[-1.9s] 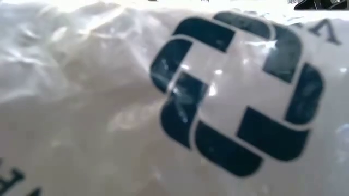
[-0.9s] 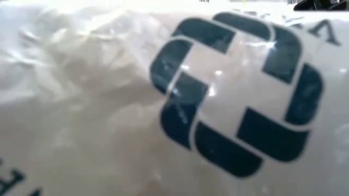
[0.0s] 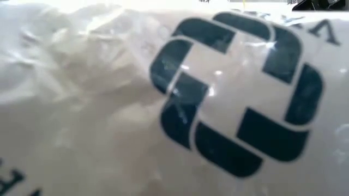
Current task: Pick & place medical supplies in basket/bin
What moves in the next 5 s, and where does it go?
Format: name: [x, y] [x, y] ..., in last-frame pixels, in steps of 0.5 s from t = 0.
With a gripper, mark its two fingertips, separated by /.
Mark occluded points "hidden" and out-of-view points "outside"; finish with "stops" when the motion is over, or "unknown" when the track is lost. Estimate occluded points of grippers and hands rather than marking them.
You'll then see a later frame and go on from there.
right gripper: [260, 37]/[260, 39] [251, 26]/[251, 29] outside outside outside outside outside outside outside outside outside

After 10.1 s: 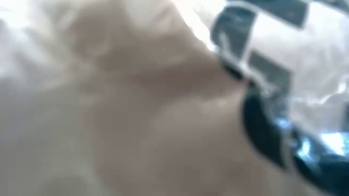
white plastic package with dark logos: [179, 98] [179, 98] [179, 98] [179, 98] [179, 98] [181, 98] [174, 91] [135, 67] [89, 39] [61, 22] hidden

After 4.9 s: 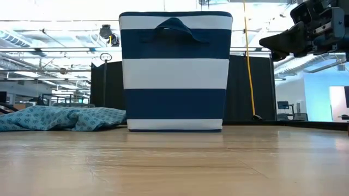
navy and white striped fabric basket: [175, 70] [175, 70] [175, 70] [175, 70] [175, 70] [177, 70] [185, 70] stops
left gripper: outside outside outside [168, 24]/[171, 26] [171, 45]/[173, 47] [178, 63]/[180, 65] [191, 87]/[193, 88] [189, 82]/[191, 88] [168, 35]/[170, 45] [132, 13]/[134, 17] [102, 13]/[103, 14]
right gripper: [260, 41]/[260, 44] [259, 28]/[259, 31] [259, 27]/[259, 30] [259, 32]/[259, 35] [259, 34]/[259, 37] [259, 34]/[259, 37] [259, 33]/[259, 36] [259, 33]/[259, 36] [259, 33]/[259, 36] [258, 38]/[258, 41] [258, 39]/[258, 42]

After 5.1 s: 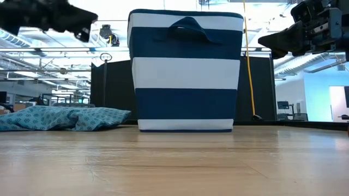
left gripper: [97, 15]/[98, 17] [87, 32]/[88, 35] [89, 39]/[90, 41] [90, 43]/[91, 45] [91, 49]/[92, 51] [91, 53]/[93, 55] [91, 54]/[92, 56] [91, 54]/[92, 57] [89, 59]/[90, 62] [89, 59]/[90, 62] [89, 64]/[90, 67]
right gripper: [258, 39]/[258, 42] [258, 39]/[258, 42] [259, 39]/[259, 41] outside outside [332, 79]/[348, 74] [341, 111]/[348, 107] [348, 139]/[348, 137] [348, 143]/[348, 140] [348, 134]/[348, 124] [342, 48]/[348, 41]

